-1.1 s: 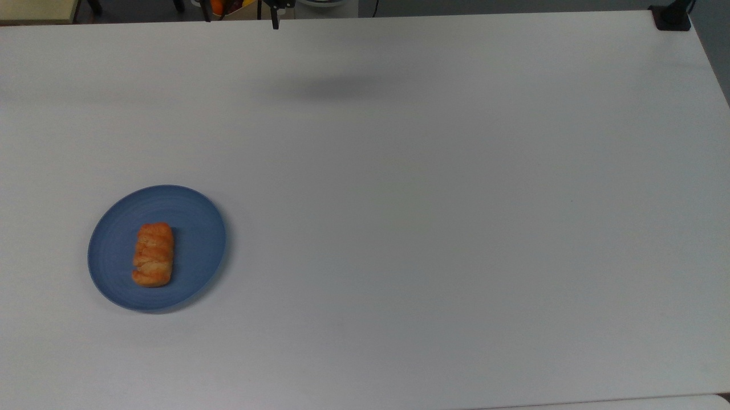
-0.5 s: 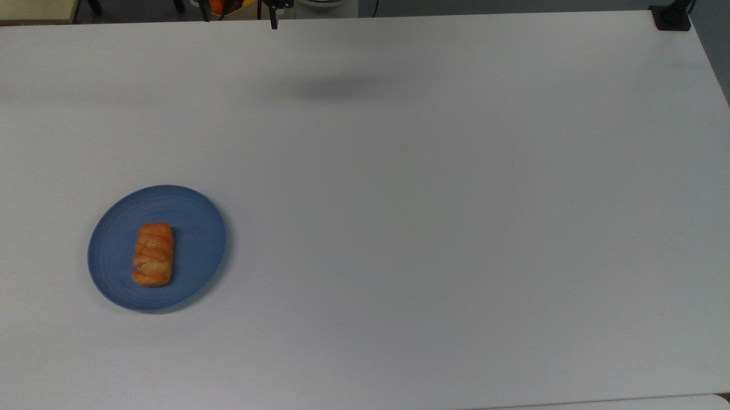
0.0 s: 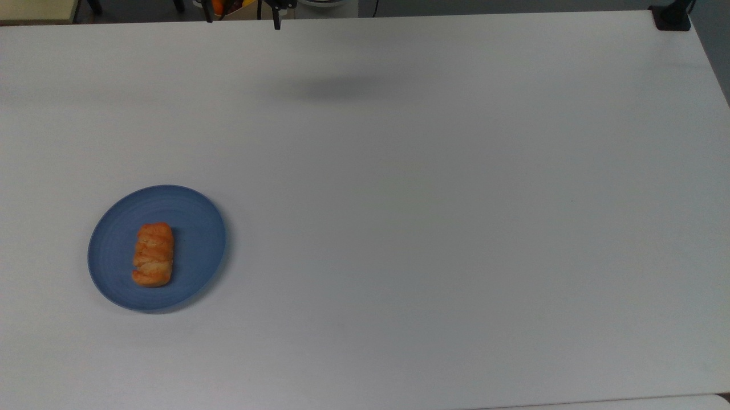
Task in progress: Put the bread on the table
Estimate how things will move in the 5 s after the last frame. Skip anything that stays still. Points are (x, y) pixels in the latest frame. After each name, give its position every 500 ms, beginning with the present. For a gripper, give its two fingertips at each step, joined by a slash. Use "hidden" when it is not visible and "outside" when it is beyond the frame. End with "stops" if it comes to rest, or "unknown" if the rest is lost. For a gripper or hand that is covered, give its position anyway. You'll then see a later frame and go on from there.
golden bread roll: (153, 254) (153, 254) (153, 254) (153, 254) (153, 254) (153, 254) (153, 254) (153, 255) (149, 254) (144, 240) (188, 216)
gripper: (213, 18)/(275, 25) (214, 21)/(277, 25) (129, 42)/(193, 44) (68, 104)/(132, 112) (81, 179)/(141, 185) (98, 224)/(155, 231) (119, 250)/(172, 259) (137, 259)/(169, 264) (143, 263)/(154, 265) (135, 245)/(144, 247) (172, 224)/(182, 226)

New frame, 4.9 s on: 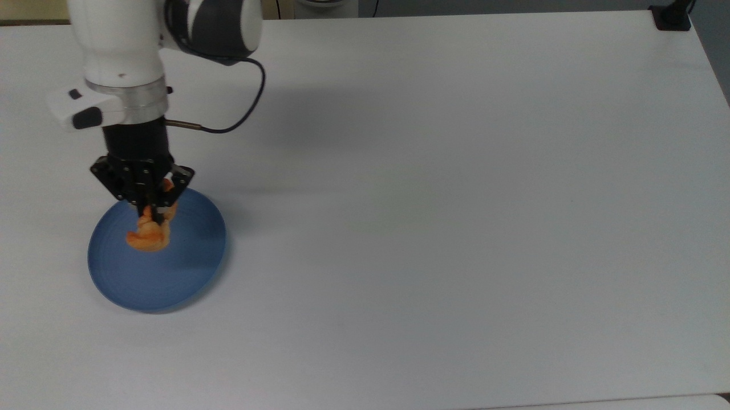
golden bread roll: (154, 215) (279, 218) (377, 206) (448, 205) (463, 213) (462, 218) (456, 219) stops
gripper: (147, 222)/(158, 223) (270, 227)/(279, 229) (374, 214)/(383, 215) (447, 212)/(456, 212) (467, 215)/(477, 215) (454, 223)/(486, 222) (446, 219)/(496, 220) (424, 213)/(478, 218) (379, 160)/(436, 164) (272, 62)/(334, 64) (210, 8)/(270, 15)

